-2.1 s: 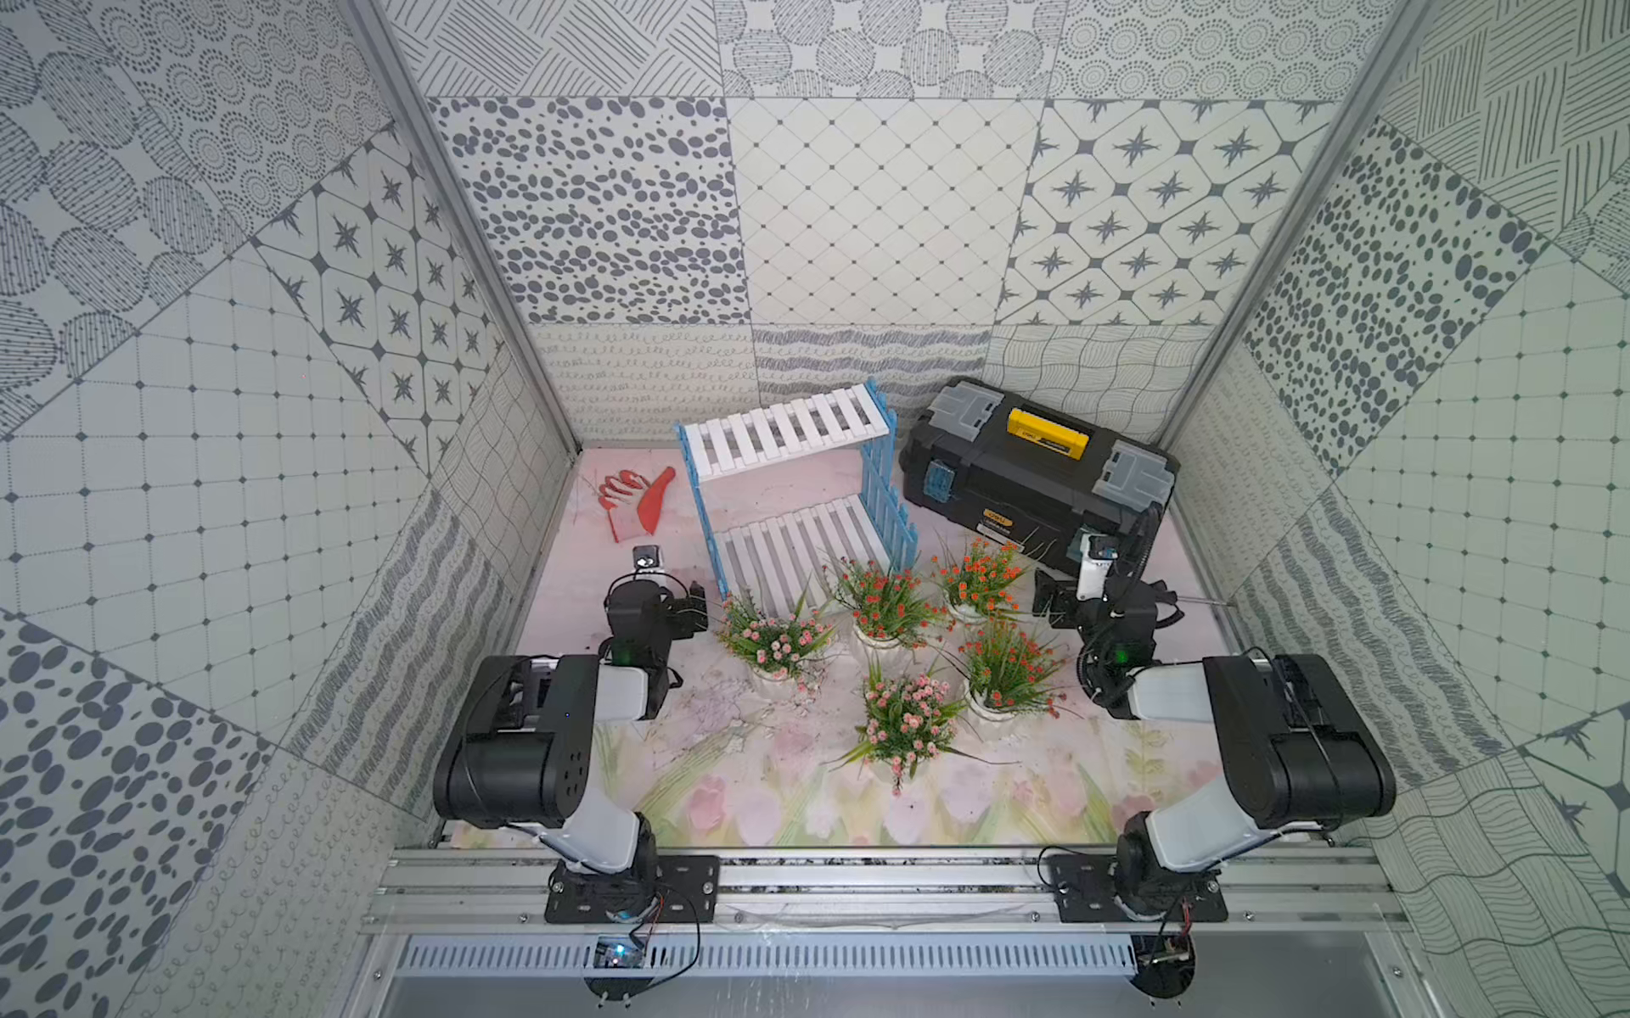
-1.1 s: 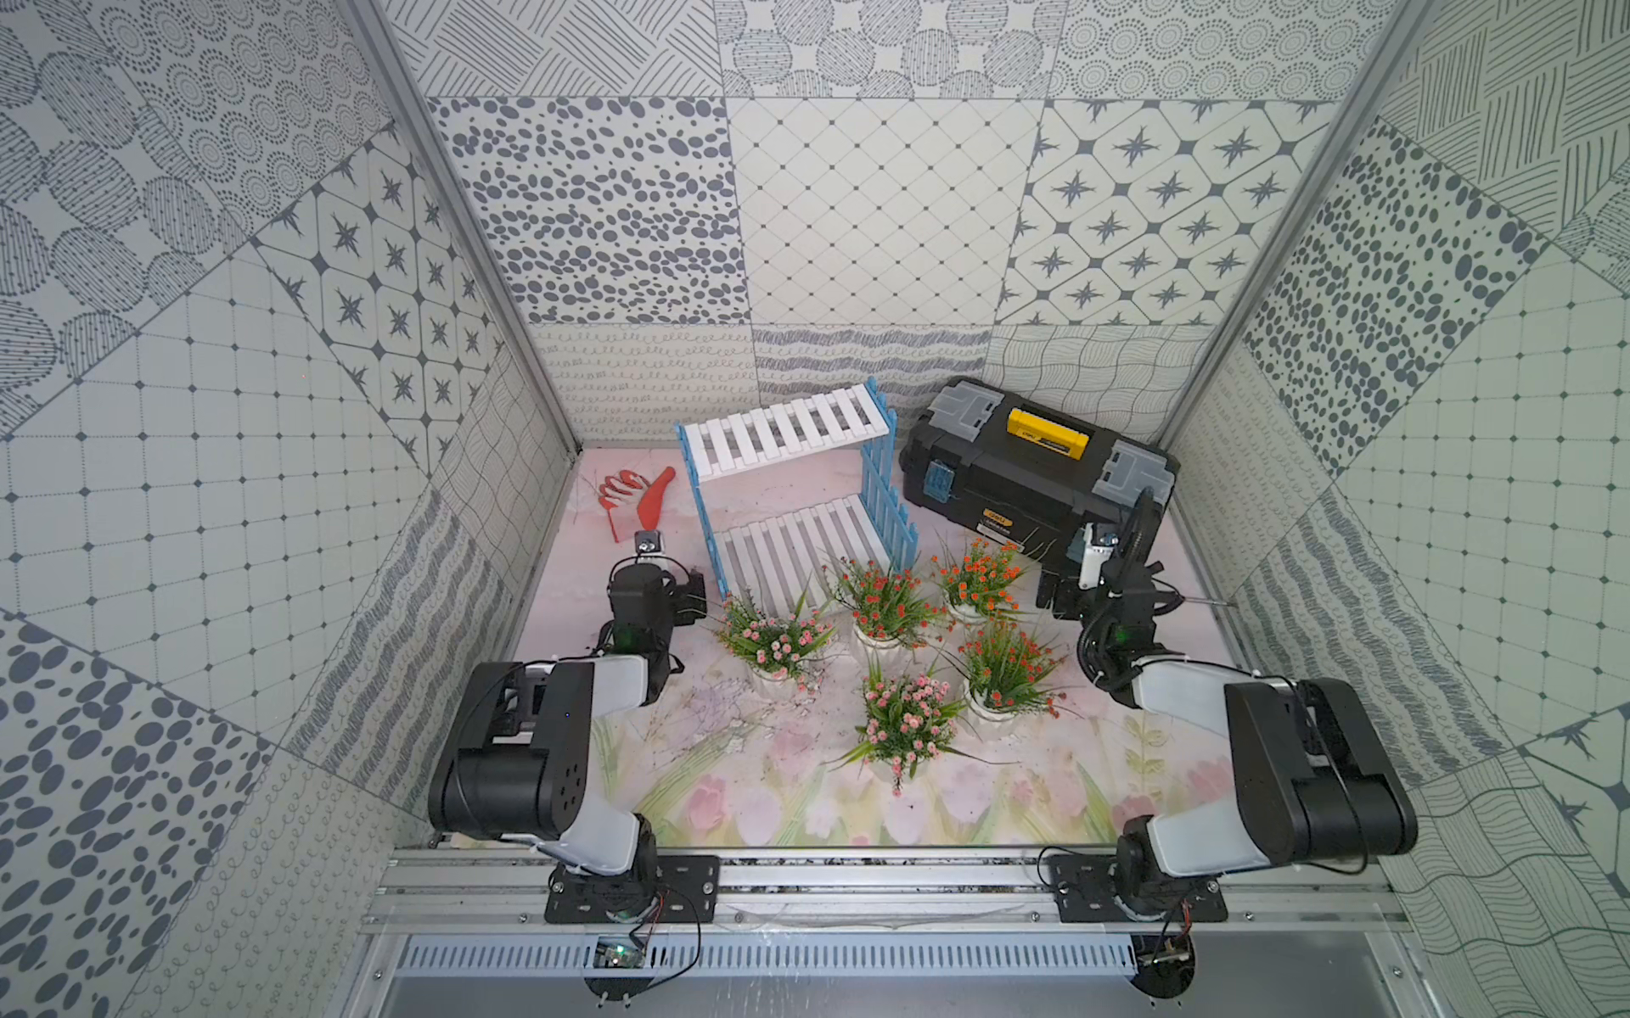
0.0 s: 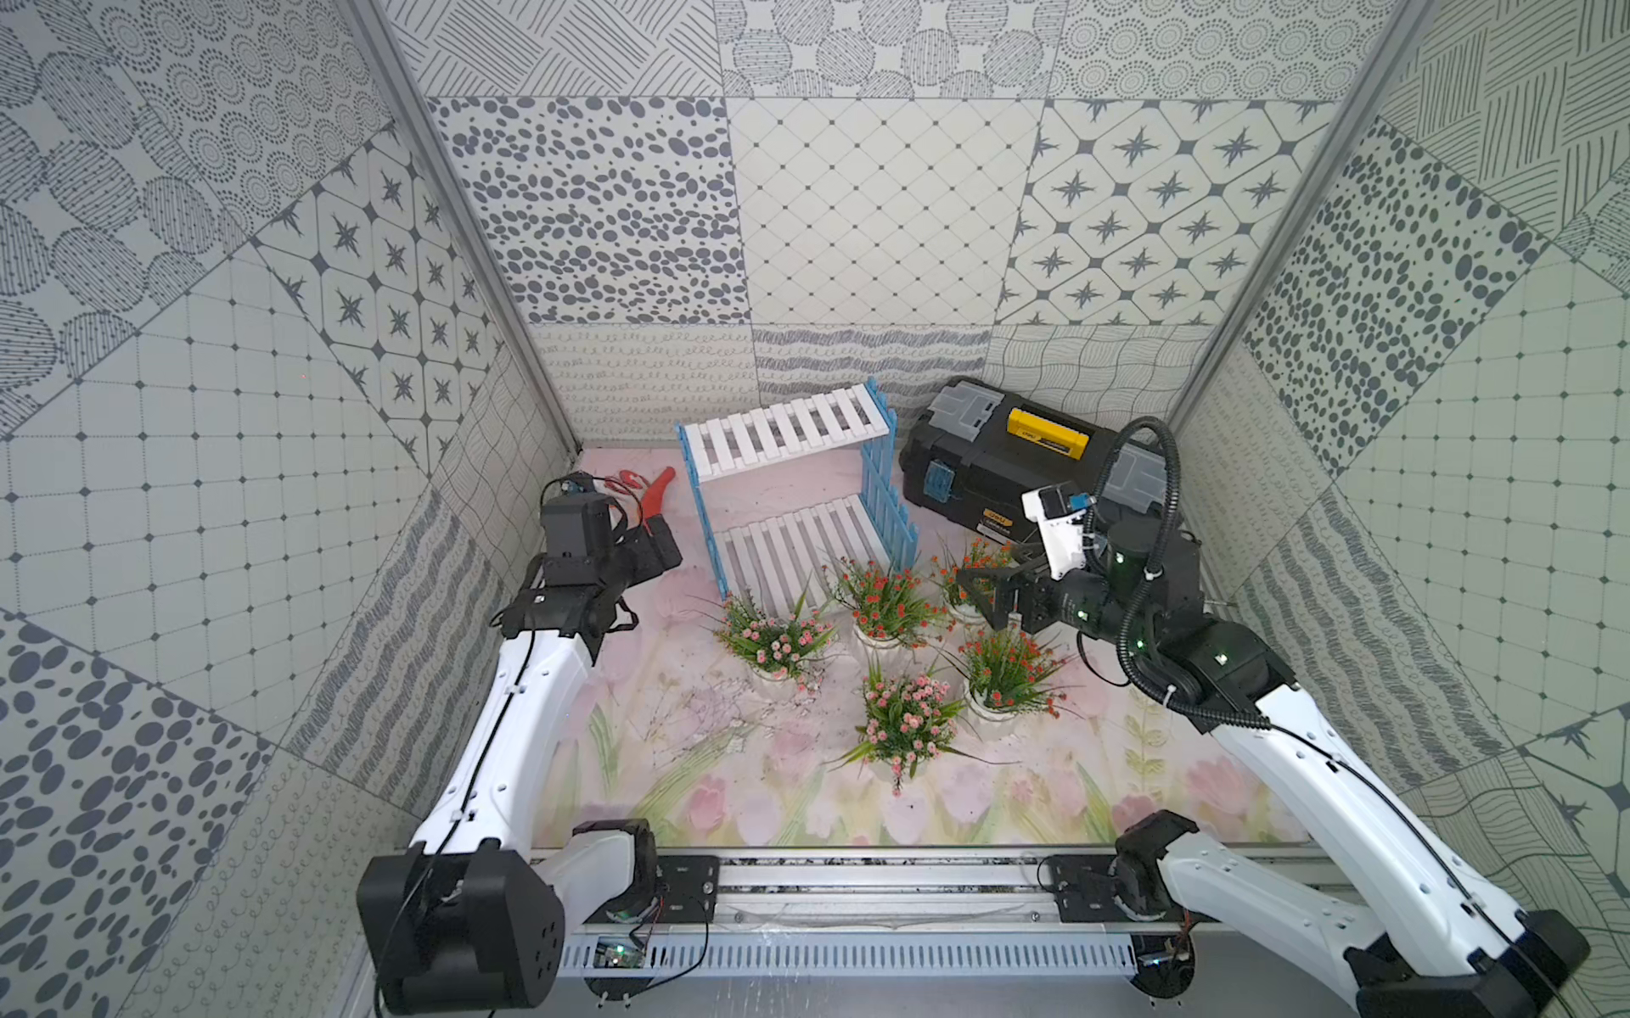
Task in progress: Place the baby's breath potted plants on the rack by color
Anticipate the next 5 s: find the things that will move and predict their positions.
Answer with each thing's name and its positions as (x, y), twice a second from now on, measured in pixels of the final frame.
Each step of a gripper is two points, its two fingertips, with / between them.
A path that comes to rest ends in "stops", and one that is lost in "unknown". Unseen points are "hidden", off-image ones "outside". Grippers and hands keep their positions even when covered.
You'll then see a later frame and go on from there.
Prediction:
robot's left gripper: (605, 555)/(668, 531) (633, 625)/(692, 597) (648, 653)/(702, 619) (646, 657)/(696, 616) stops
robot's right gripper: (956, 575)/(1006, 554) (839, 687)/(867, 630) (773, 747)/(819, 692) (746, 704)/(810, 675) (751, 722)/(814, 694) (743, 706)/(805, 677) (749, 688)/(810, 662) (745, 676)/(805, 652) (740, 661)/(799, 639) (738, 651)/(797, 630) (739, 645)/(793, 626)

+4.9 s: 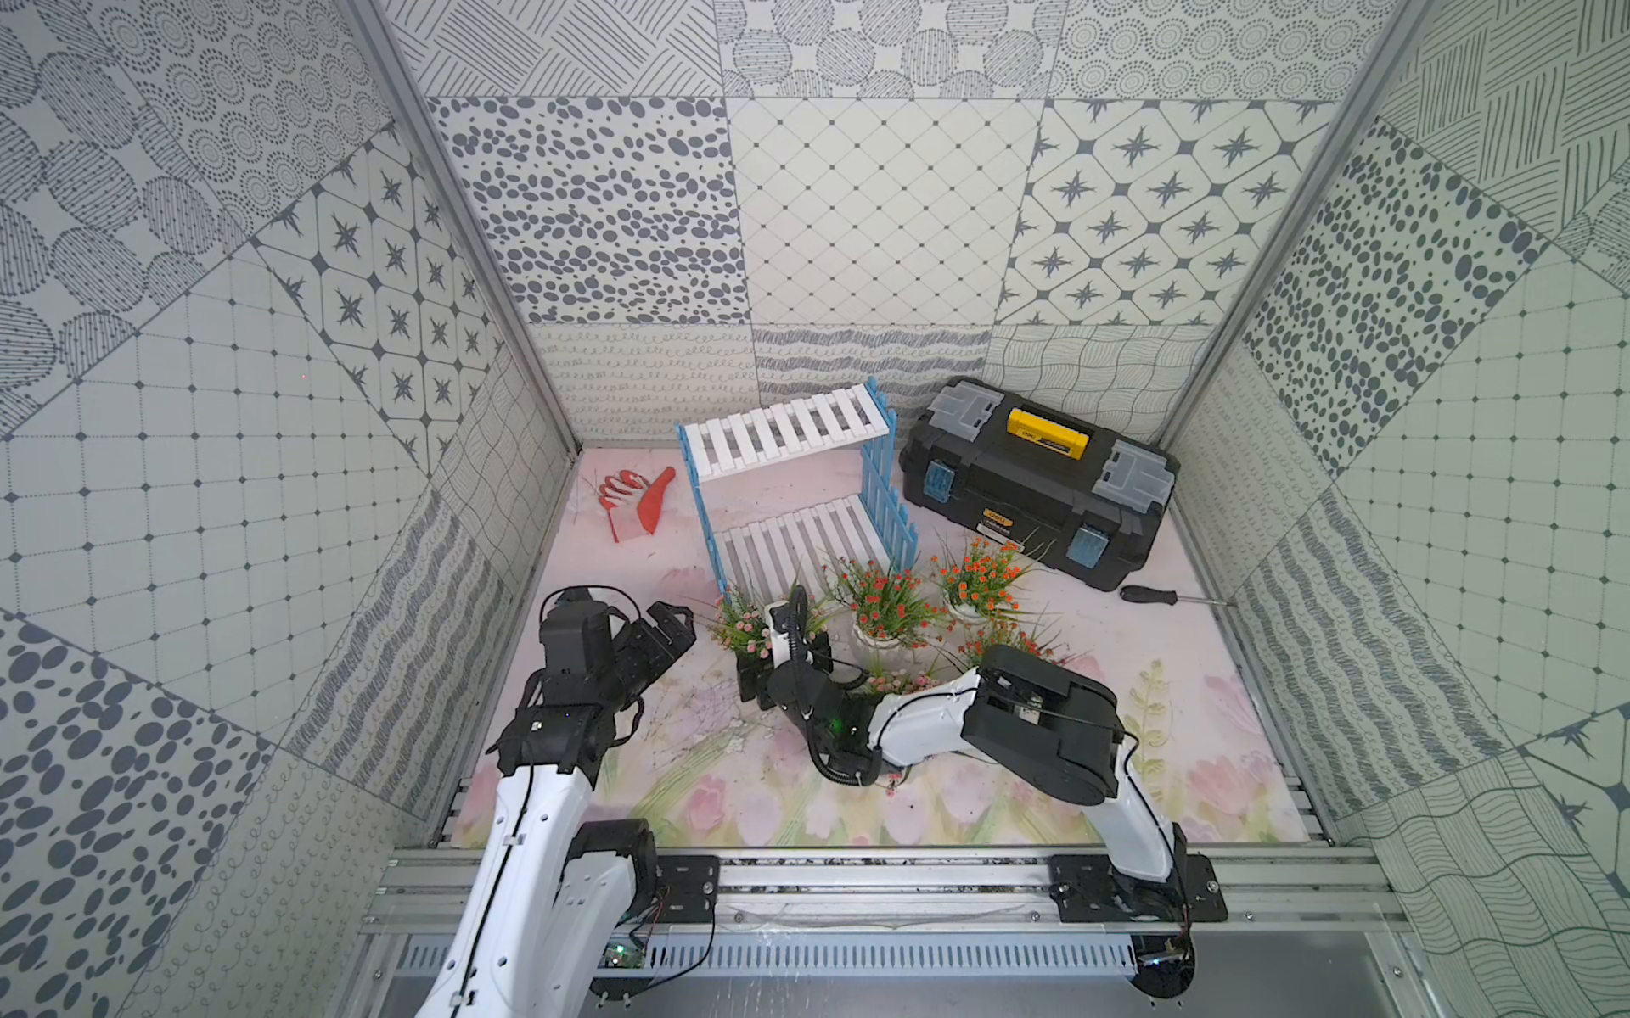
pink flower potted plant: (769, 639) (769, 639) (769, 636) (765, 632) (748, 608) (734, 552) (731, 472) (749, 403) (783, 356) (820, 341) (823, 340)
robot's right gripper: (738, 646)/(793, 626) (738, 646)/(792, 626) (739, 648)/(789, 624) (735, 649)/(783, 622) (721, 637)/(770, 604) (704, 587)/(758, 550) (710, 495)/(765, 463) (725, 421)/(781, 393) (759, 375)/(813, 352) (797, 356)/(851, 337) (798, 345)/(853, 326)

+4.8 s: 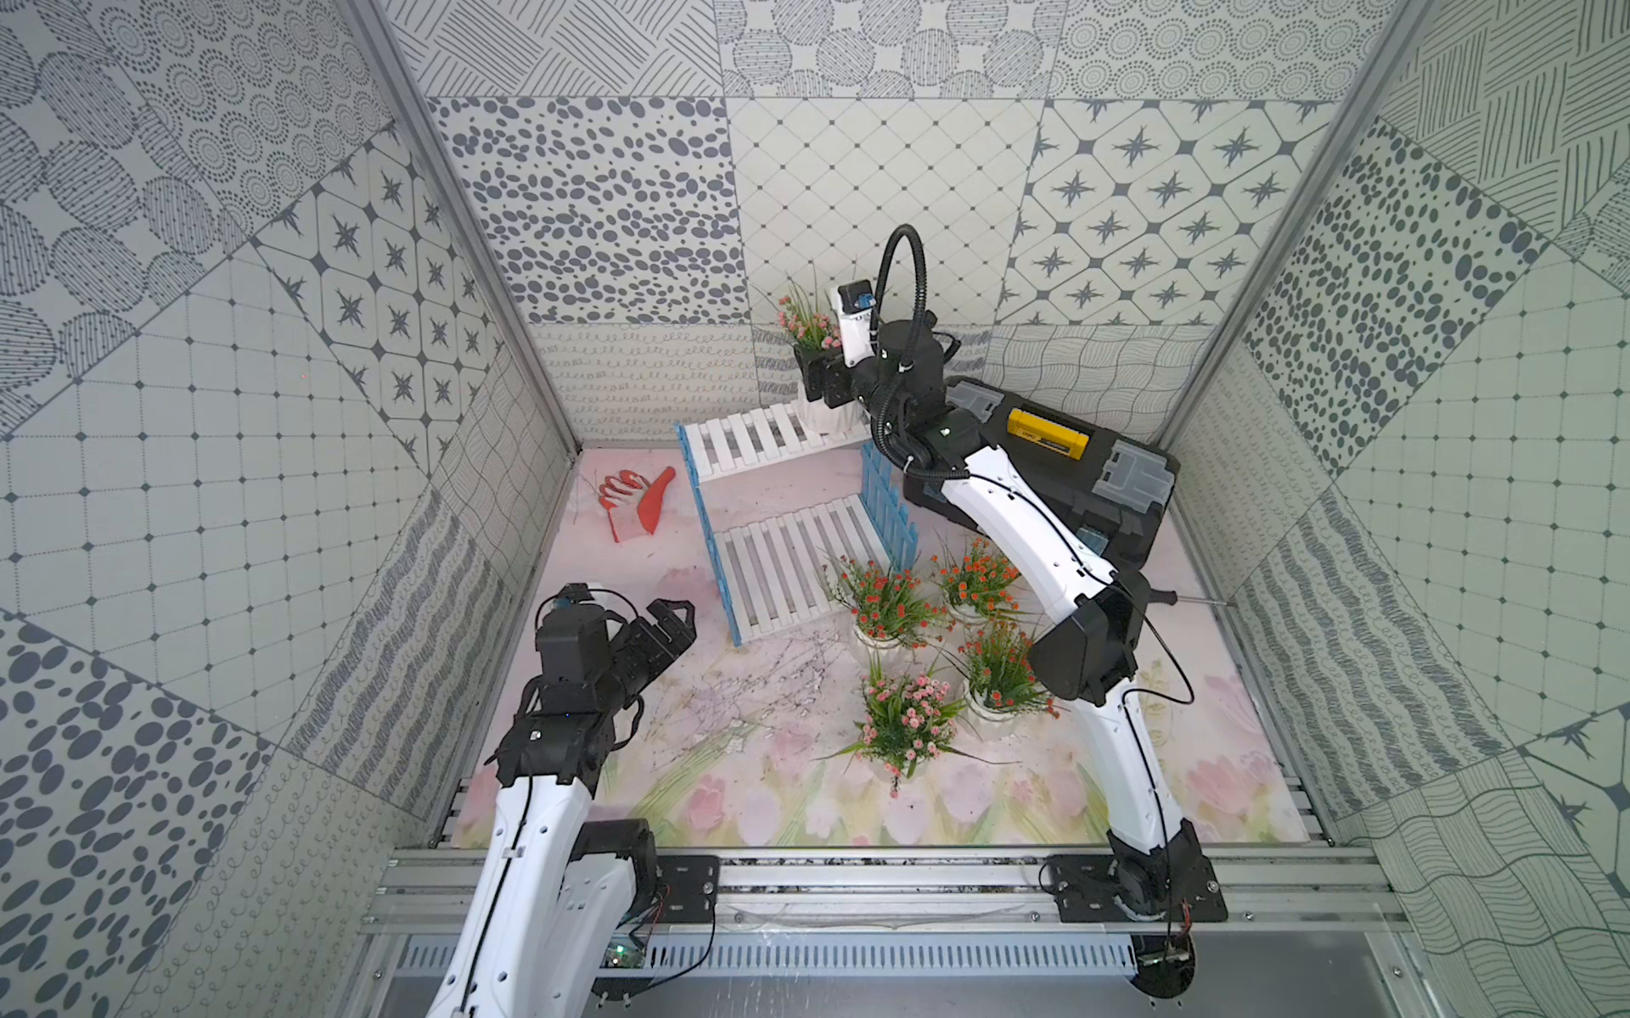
robot's left gripper: (647, 648)/(689, 606) (647, 643)/(689, 602) (647, 642)/(689, 601) (647, 642)/(689, 600) (646, 642)/(689, 600) (666, 634)/(714, 602) (727, 633)/(783, 638) (797, 694)/(845, 733) (803, 720)/(851, 765) (831, 728)/(873, 785) (865, 720)/(903, 779)
robot's right gripper: (798, 345)/(853, 326) (795, 346)/(851, 326) (790, 351)/(849, 329) (797, 353)/(857, 329) (830, 383)/(891, 356) (896, 430)/(957, 411) (961, 457)/(1011, 458) (987, 457)/(1029, 467) stops

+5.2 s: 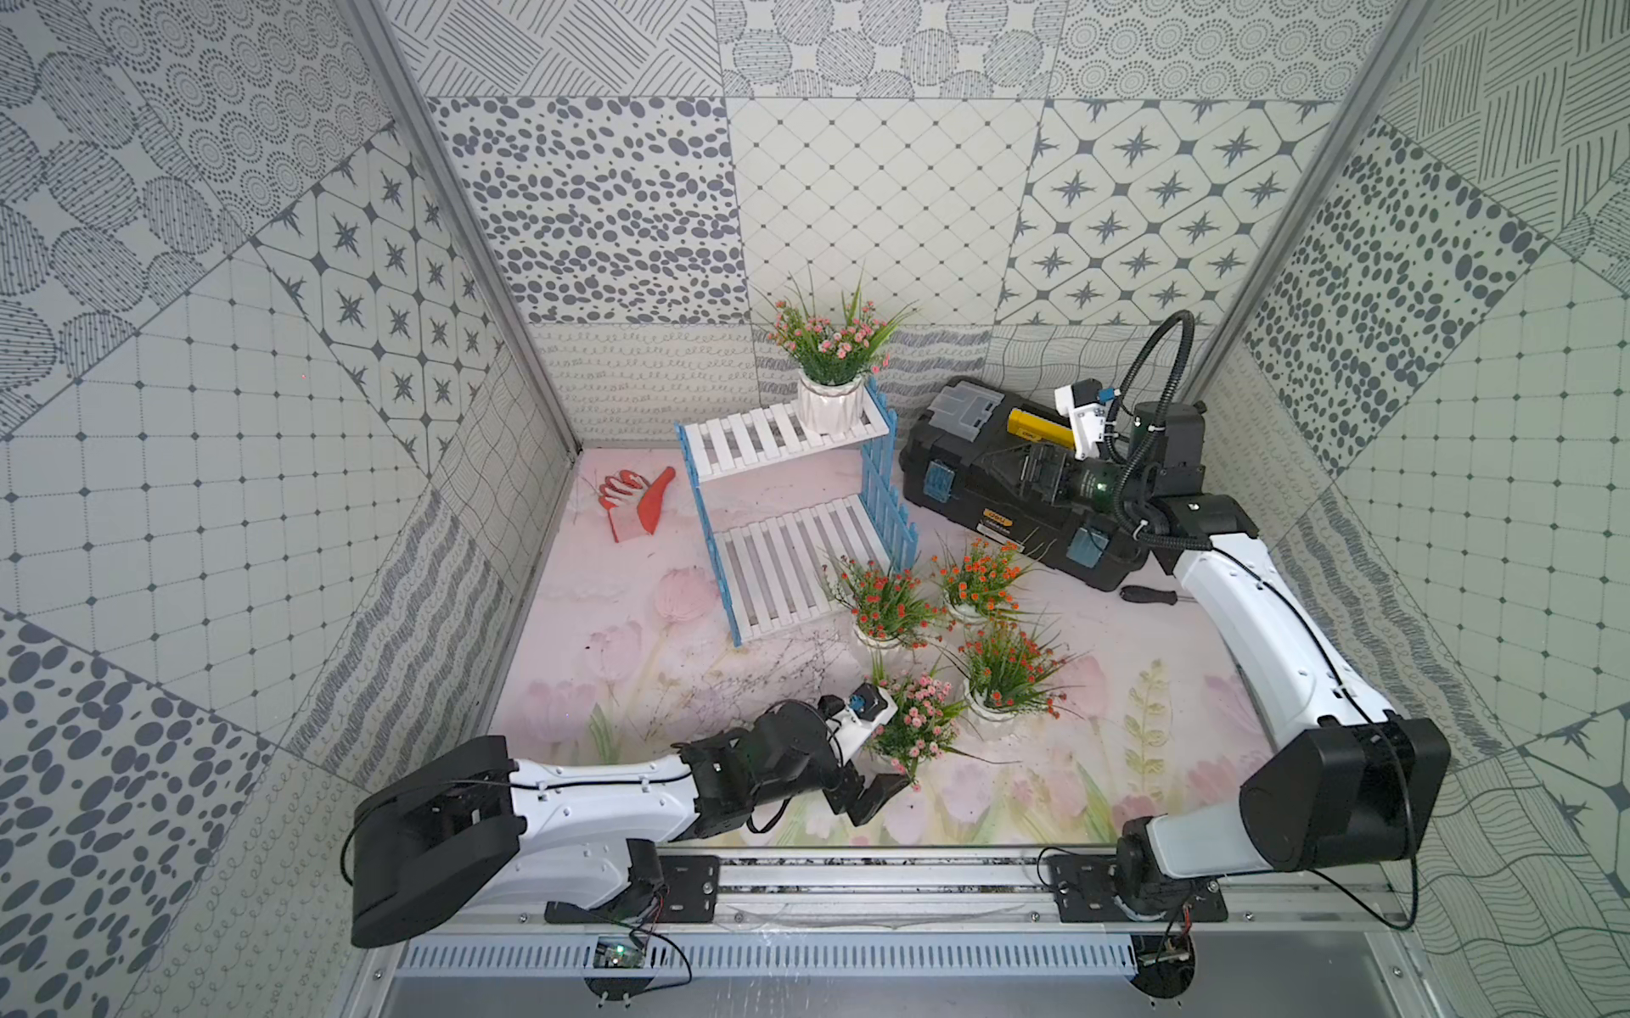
pink flower potted plant: (909, 720) (921, 722) (932, 723) (943, 721) (952, 714) (953, 708) (930, 692) (898, 672) (871, 627) (827, 555) (798, 497)
robot's left gripper: (874, 718)/(910, 779) (884, 716)/(921, 776) (901, 709)/(939, 768) (915, 699)/(954, 756) (927, 689)/(967, 745) (933, 686)/(971, 735) (911, 682)/(951, 729) (876, 657)/(920, 699) (836, 627)/(889, 656) (793, 565)/(854, 576) (768, 519)/(832, 522)

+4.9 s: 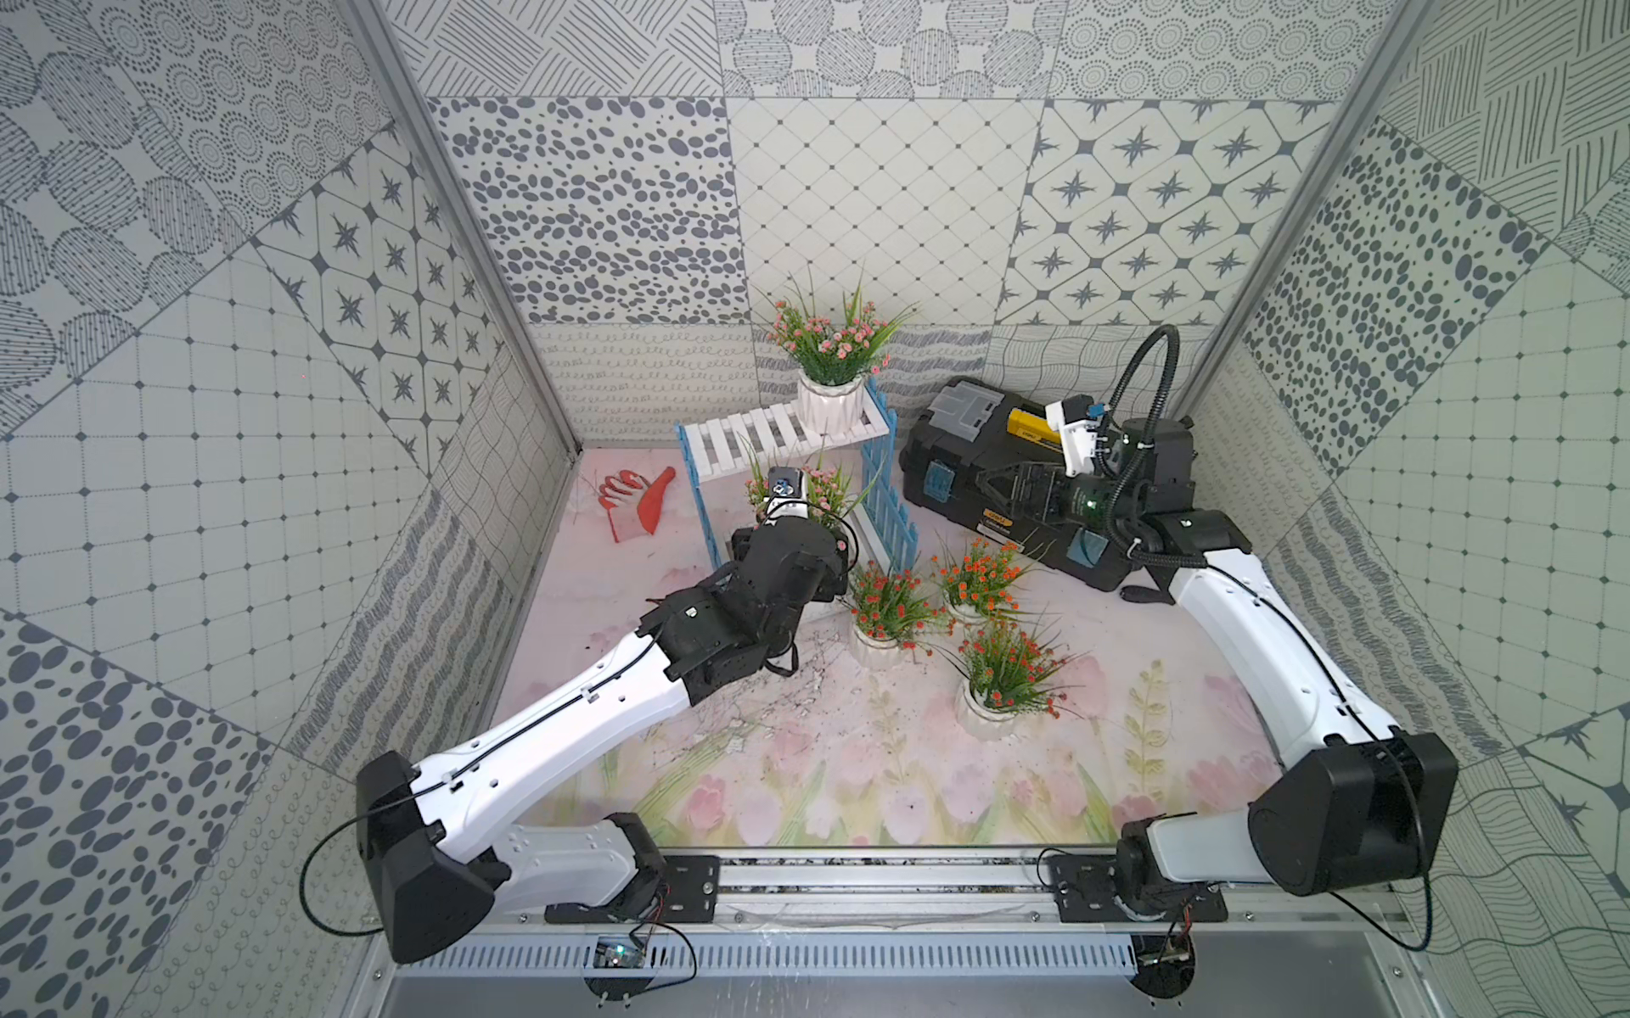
pink flower potted plant: (802, 506) (782, 461) (745, 413) (729, 381) (729, 369) (731, 369) (731, 371) (729, 374) stops
robot's left gripper: (771, 528)/(835, 532) (749, 487)/(815, 489) (718, 439)/(785, 436) (702, 409)/(767, 403) (703, 399)/(764, 393) (703, 388)/(763, 381) (701, 389)/(760, 381) (695, 385)/(764, 375) (693, 395)/(763, 385) (696, 412)/(766, 404) (692, 436)/(764, 432)

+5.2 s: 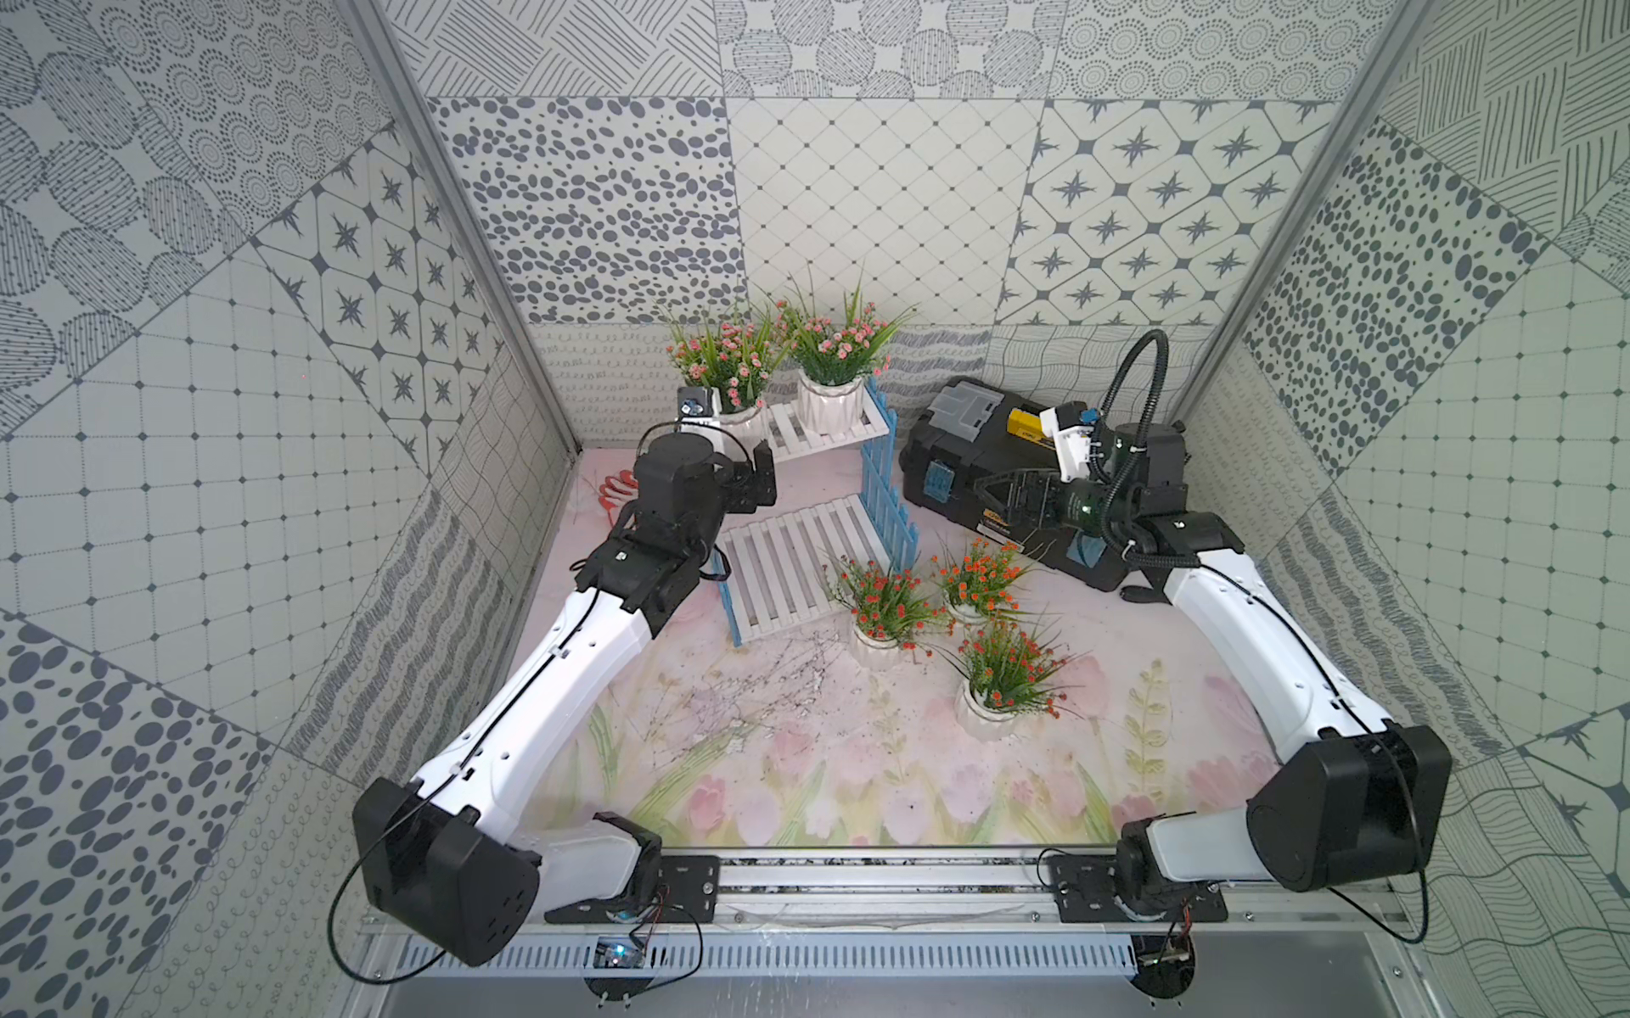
robot's left gripper: (692, 444)/(766, 445) (770, 532)/(826, 564) (827, 642)/(880, 673) (850, 670)/(912, 692) (854, 651)/(918, 666) (859, 634)/(923, 646) (858, 617)/(921, 625) (860, 605)/(922, 611) (858, 600)/(917, 602) (857, 603)/(909, 604) (862, 609)/(916, 615)

